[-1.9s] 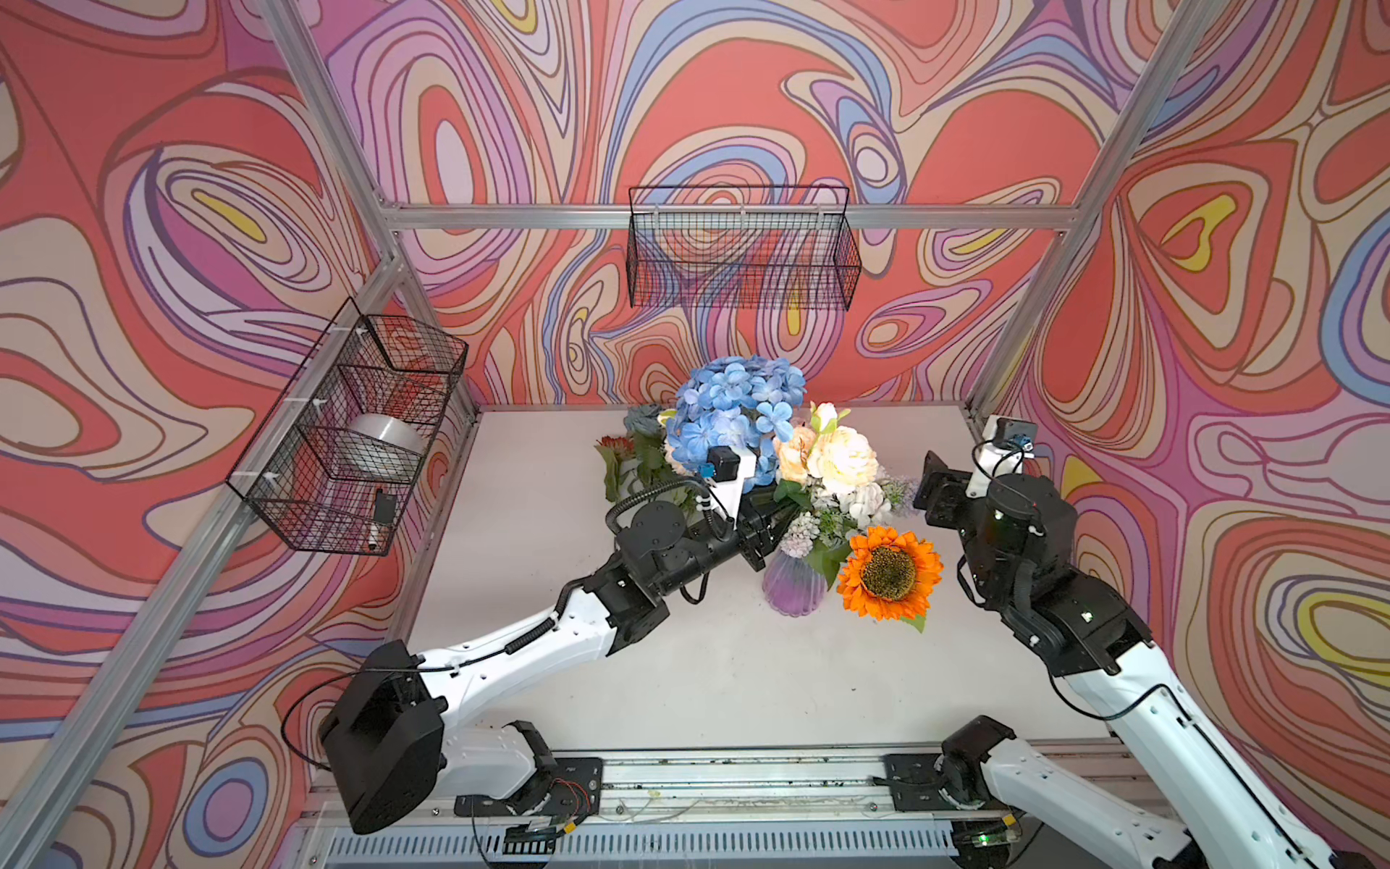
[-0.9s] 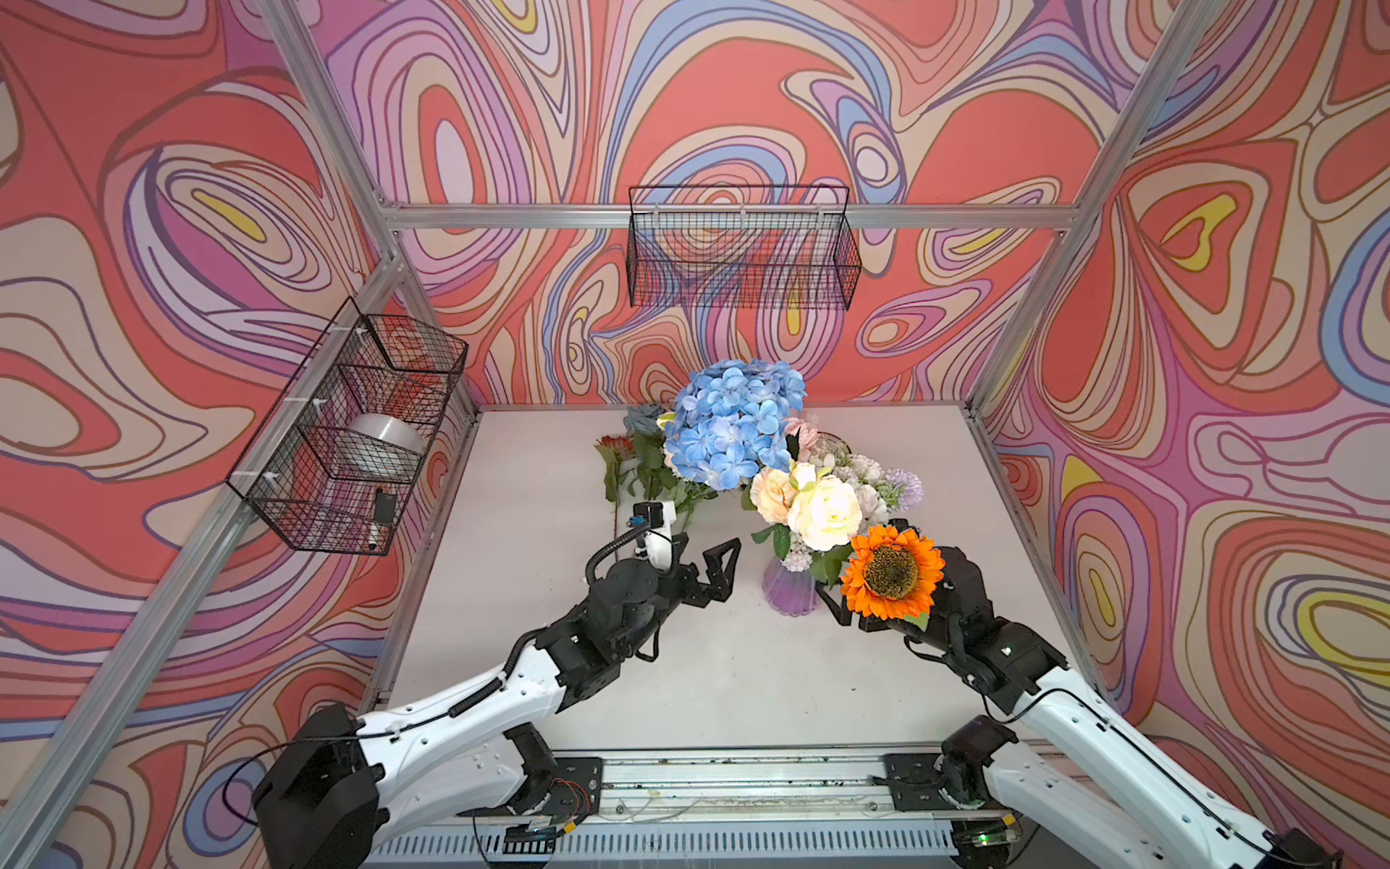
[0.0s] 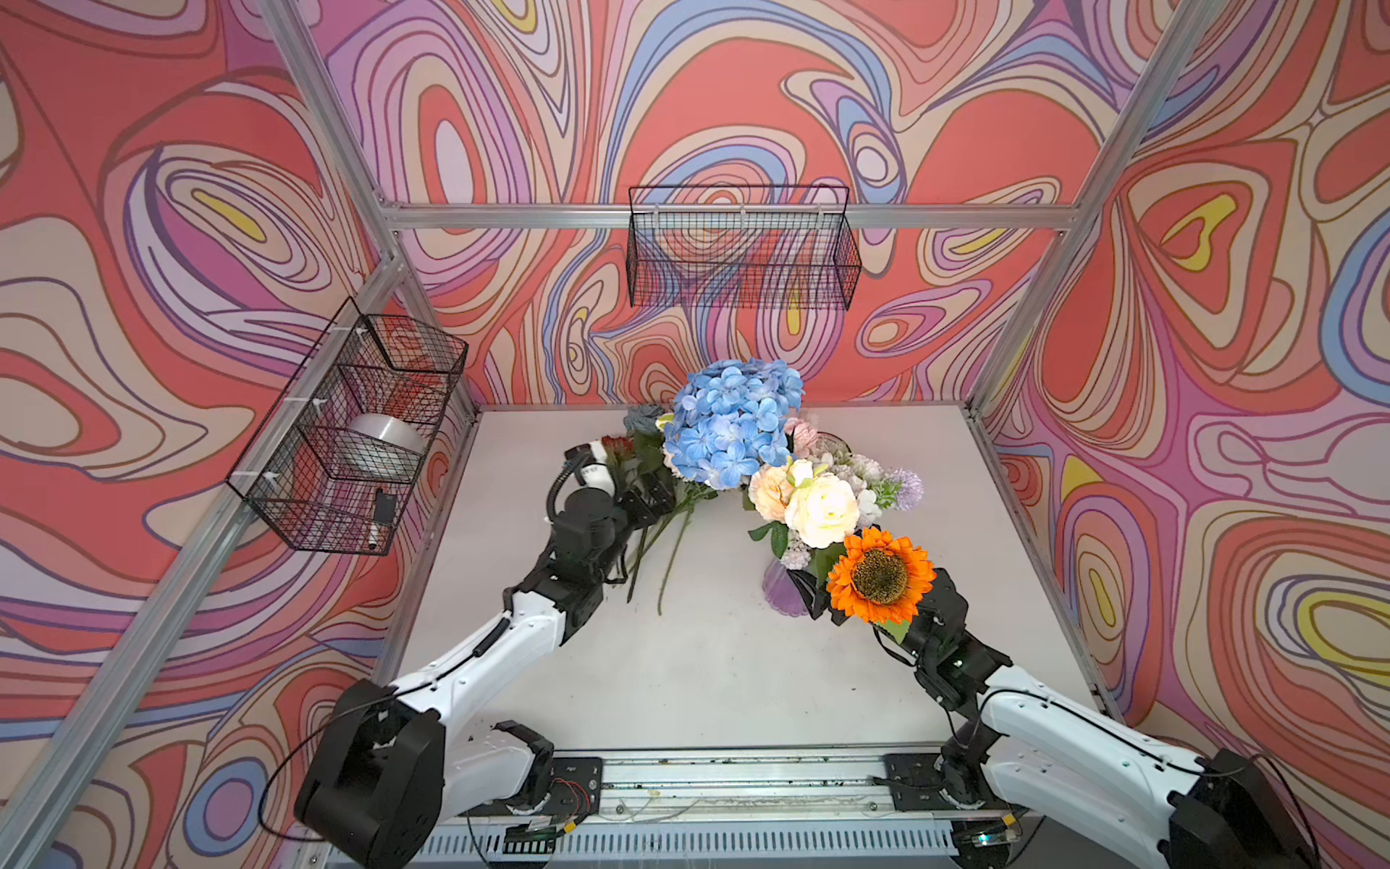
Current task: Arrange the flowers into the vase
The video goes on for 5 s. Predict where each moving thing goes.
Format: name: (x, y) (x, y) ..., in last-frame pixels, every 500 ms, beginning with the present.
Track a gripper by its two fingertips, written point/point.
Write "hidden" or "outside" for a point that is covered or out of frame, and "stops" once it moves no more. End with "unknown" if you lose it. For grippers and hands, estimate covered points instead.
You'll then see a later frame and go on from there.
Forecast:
purple vase with bouquet: (795, 576) (795, 576) (795, 576) (834, 578) (901, 563) (900, 508) (901, 491) stops
cream and peach roses: (806, 511) (801, 504) (801, 502) (836, 495) (929, 450) (899, 399) (896, 382) stops
robot's left gripper: (628, 482)/(672, 466) (600, 508)/(638, 483) (612, 509)/(648, 485) (615, 510)/(651, 486) (618, 508)/(653, 484) (618, 507)/(654, 484) (616, 505)/(654, 483) (613, 498)/(652, 476) (602, 500)/(641, 478) (568, 531)/(602, 501) (565, 531)/(600, 501)
robot's right gripper: (788, 568)/(826, 540) (780, 559)/(819, 531) (781, 545)/(812, 526) (821, 542)/(859, 532) (901, 519)/(942, 529) (900, 462)/(937, 473) (898, 435)/(945, 449) (899, 451)/(954, 466) (851, 480)/(904, 480) (799, 498)/(846, 488) (792, 468)/(825, 461)

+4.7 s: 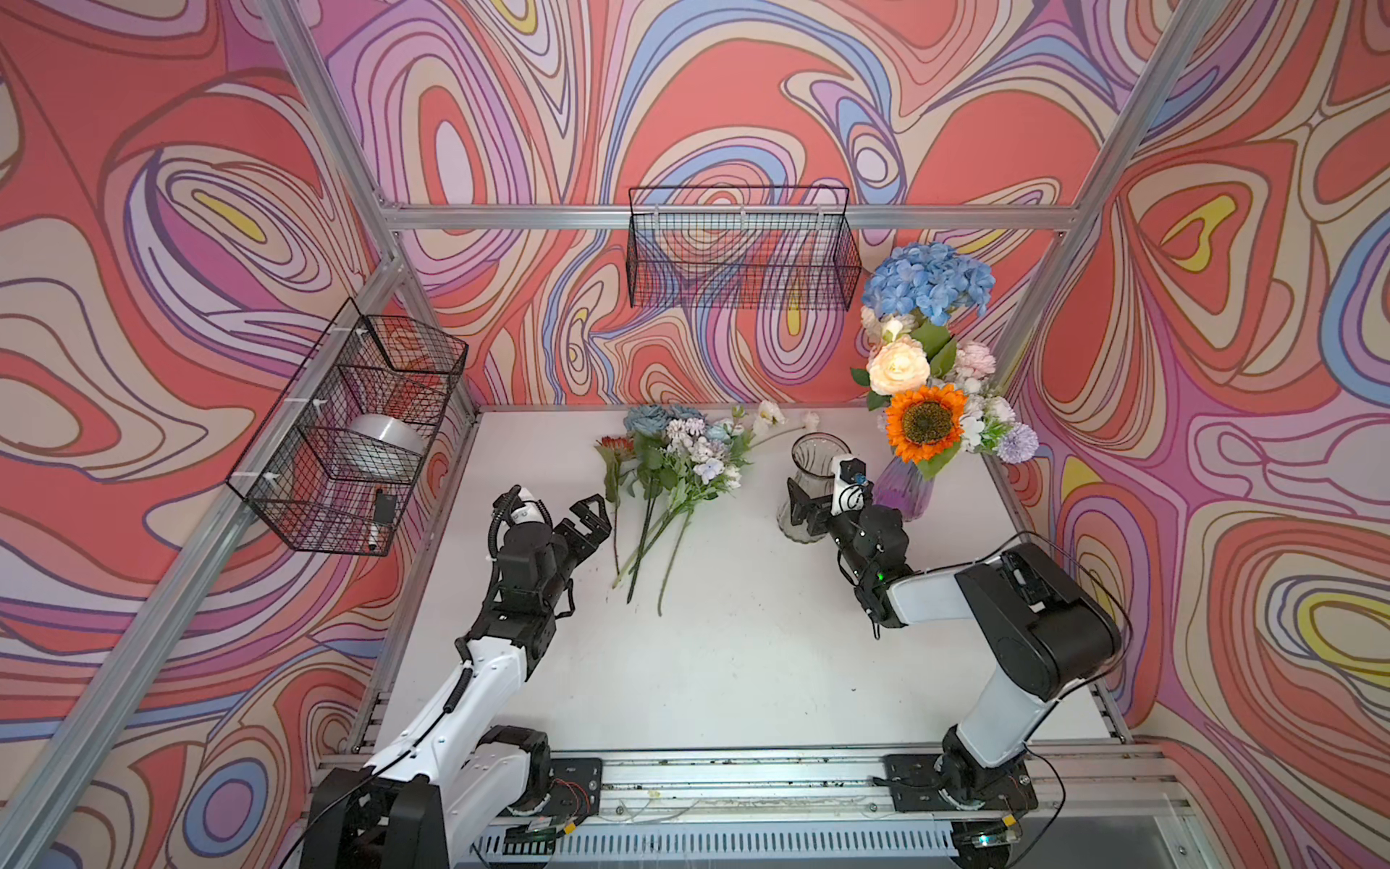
clear glass vase: (812, 489) (794, 507) (775, 525) (760, 539) stops
red flower: (617, 482) (617, 482) (617, 482) (617, 482) (617, 482) (617, 482) (617, 482) (595, 489) (598, 447) (623, 415) (656, 420)
robot's left gripper: (564, 528)/(599, 498) (565, 532)/(601, 502) (568, 534)/(605, 505) (573, 533)/(610, 505) (586, 515)/(621, 494) (593, 534)/(621, 519) (606, 537)/(620, 531) (603, 541)/(605, 541) (609, 495)/(611, 494) (642, 488)/(644, 488) (669, 496)/(671, 496)
robot's right gripper: (789, 481)/(835, 471) (787, 469)/(822, 461) (738, 515)/(772, 500) (730, 528)/(779, 507) (749, 533)/(800, 518) (783, 543)/(838, 537) (793, 535)/(850, 529) (806, 505)/(868, 500) (731, 465)/(783, 445) (665, 484)/(700, 461) (657, 473)/(680, 462)

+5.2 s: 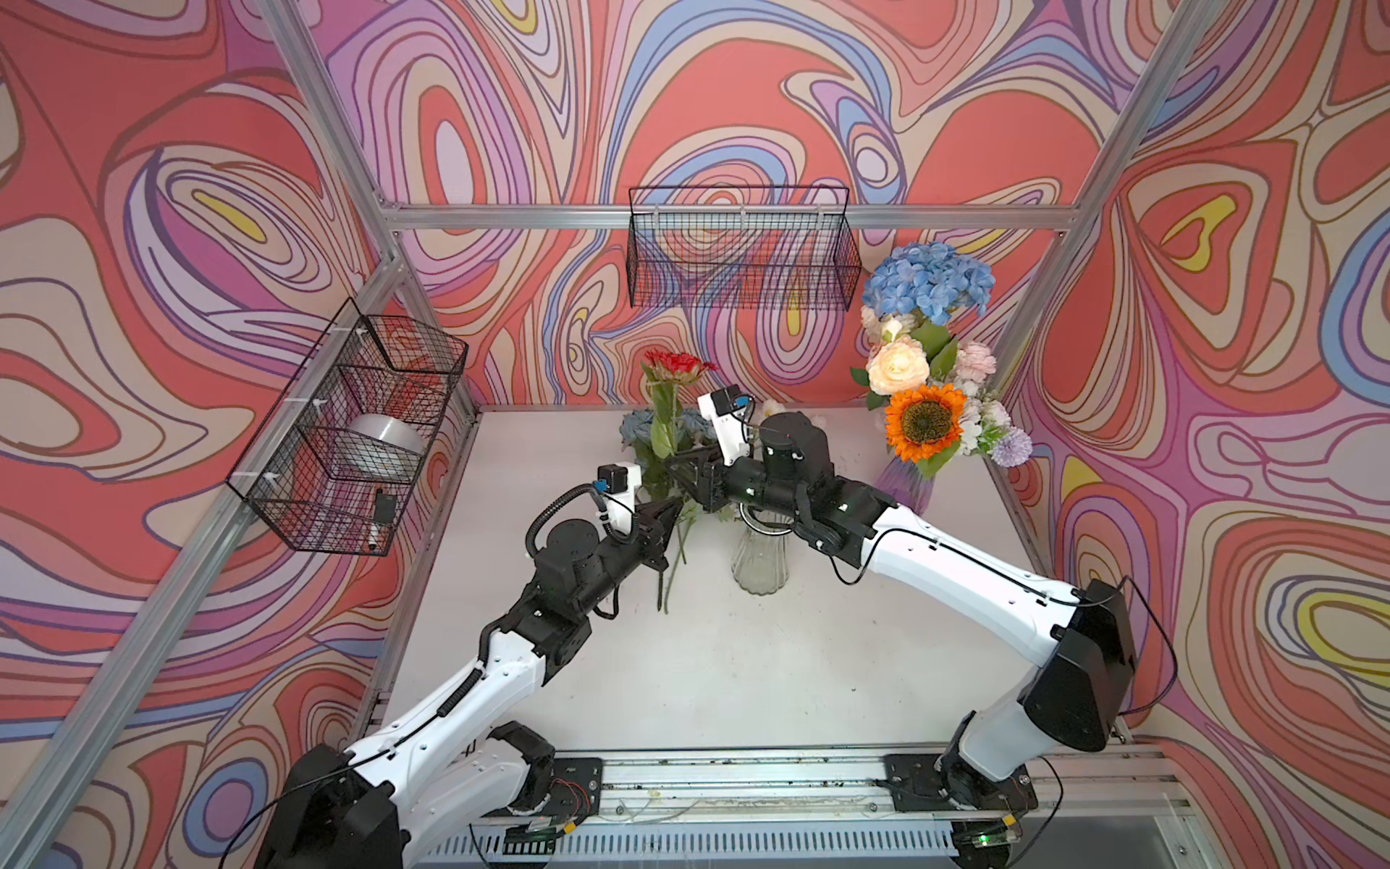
red flower: (669, 421) (685, 427) (709, 425) (767, 391) (778, 406) (771, 437) (769, 450) (769, 463) (768, 477) stops
robot's left gripper: (679, 500)/(681, 501) (689, 507)/(691, 508) (673, 496)/(709, 509) (599, 498)/(646, 479) (602, 525)/(640, 496) (610, 522)/(649, 496) (619, 520)/(658, 495) (616, 518)/(656, 495) (632, 496)/(662, 485) (642, 510)/(672, 501) (657, 514)/(675, 511)
robot's right gripper: (665, 463)/(676, 457) (673, 462)/(679, 459) (688, 464)/(690, 464) (734, 421)/(737, 421) (772, 419)/(775, 418) (756, 471)/(758, 470) (749, 483)/(764, 479) (759, 492)/(784, 486) (764, 492)/(791, 485) (788, 495)/(824, 487) (796, 504)/(831, 497)

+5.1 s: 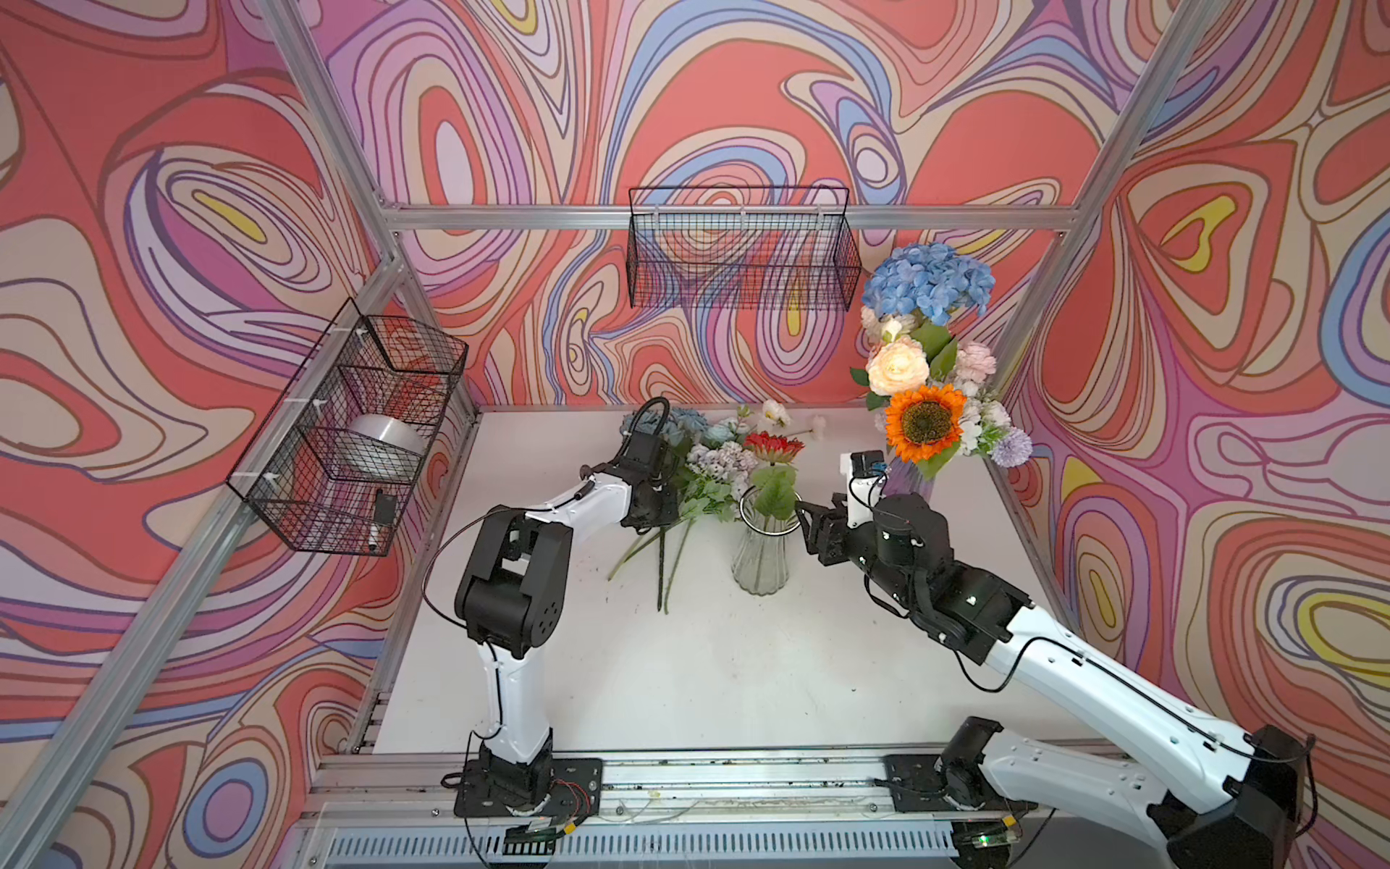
dusty blue rose bunch: (662, 469) (660, 469) (649, 476) (630, 450) (604, 430) (623, 375) (658, 345) (703, 351) (724, 358) (738, 384) (748, 424)
robot's left gripper: (656, 515)/(671, 514) (656, 513)/(665, 513) (652, 520)/(654, 520) (644, 500)/(646, 499) (640, 487)/(641, 487) (672, 436)/(674, 436) (714, 415)/(715, 415) (740, 409)/(742, 410) (751, 406)/(753, 407) (769, 456)/(772, 457) (769, 481)/(772, 483)
robot's right gripper: (797, 504)/(832, 497) (800, 503)/(835, 497) (791, 505)/(829, 496) (771, 487)/(812, 480) (765, 470)/(805, 469) (772, 470)/(810, 473) (780, 468)/(816, 473) stops

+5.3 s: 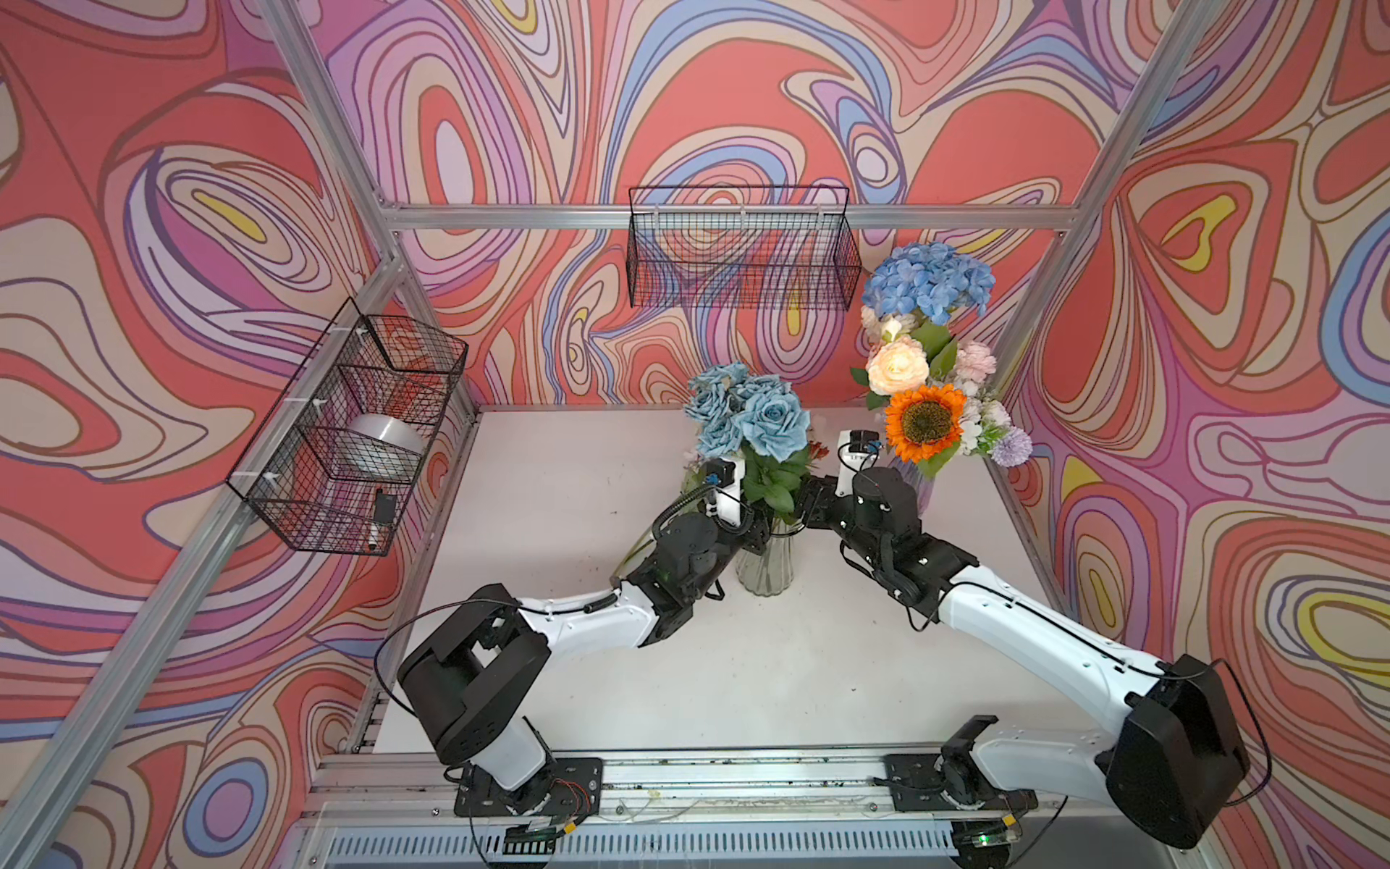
pale pink flower stem: (719, 471) (719, 471) (719, 471) (719, 471) (719, 471) (719, 471) (715, 471) (710, 471) (710, 471) (699, 471) (657, 465)
robot's left gripper: (757, 482)/(780, 490) (731, 497)/(782, 513) (701, 512)/(745, 530) (646, 531)/(679, 531) (651, 514)/(673, 510) (649, 542)/(674, 535) (683, 575)/(702, 571) (642, 513)/(670, 512) (639, 534)/(663, 535) (640, 538)/(647, 538) (636, 552)/(638, 552)
robot's right gripper: (786, 475)/(824, 479) (788, 479)/(825, 483) (790, 478)/(828, 482) (817, 479)/(855, 483) (832, 497)/(873, 504) (835, 496)/(877, 503) (833, 497)/(875, 504) (836, 496)/(878, 503) (838, 494)/(881, 501) (845, 490)/(889, 498) (847, 488)/(891, 496)

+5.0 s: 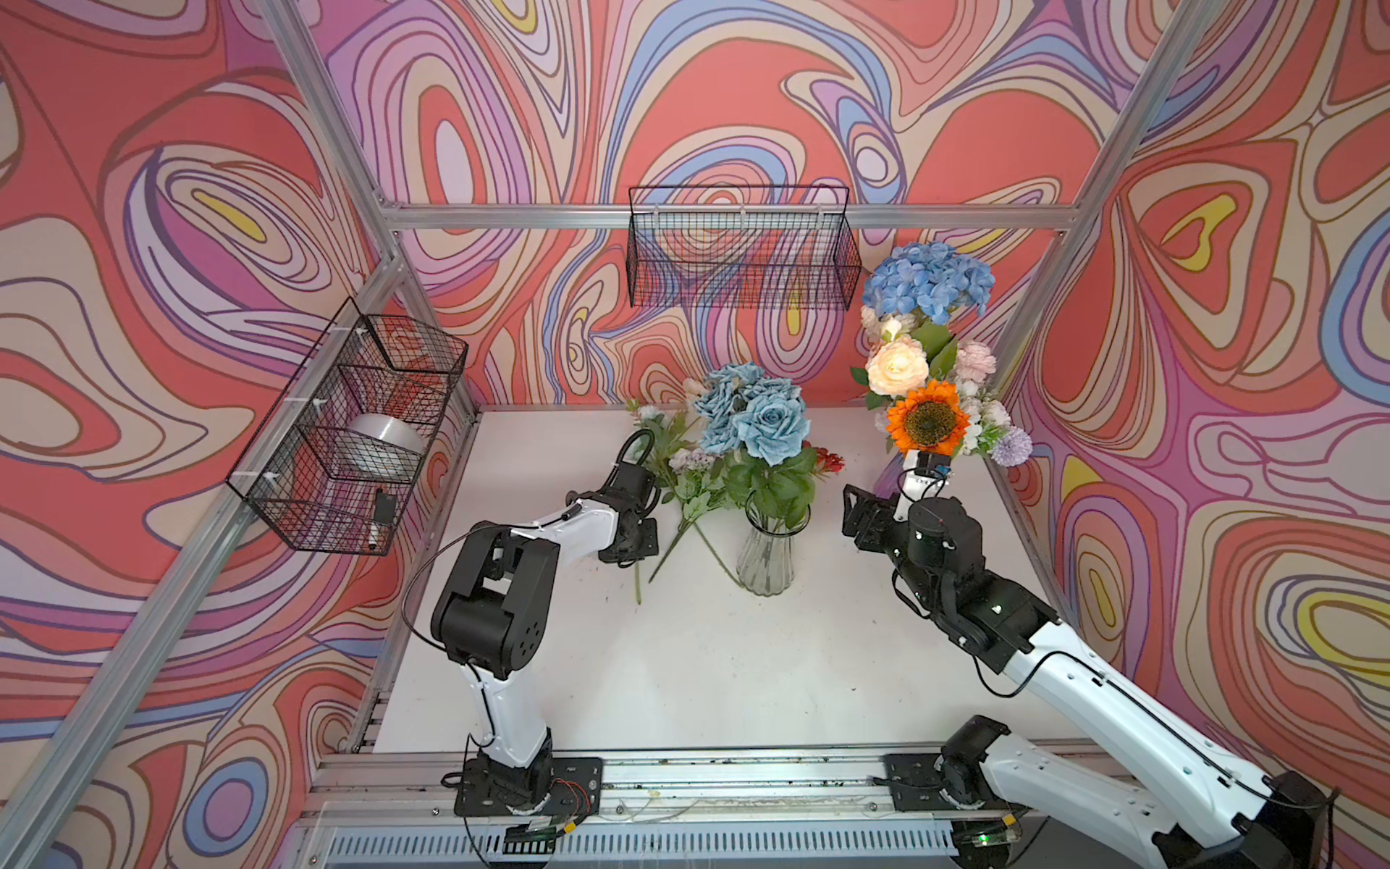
white and lilac flower bunch: (697, 489) (688, 493) (688, 493) (688, 493) (683, 489) (658, 453) (593, 406) (703, 394) (781, 400) (799, 420) (812, 437)
robot's left gripper: (636, 552)/(638, 552) (615, 564)/(640, 559) (662, 510)/(678, 504) (661, 545)/(678, 545) (665, 545)/(670, 546) (660, 518)/(662, 517) (636, 477)/(639, 476) (717, 478)/(719, 479) (787, 490)/(789, 492) (797, 509)/(799, 512) (762, 487)/(798, 520)
robot's right gripper: (847, 488)/(891, 496) (847, 486)/(891, 494) (853, 484)/(896, 493) (861, 481)/(904, 490) (865, 482)/(908, 491) (852, 469)/(895, 472) (797, 461)/(831, 445) (793, 475)/(817, 448) (780, 476)/(801, 449) (787, 459)/(800, 445) (815, 472)/(819, 469)

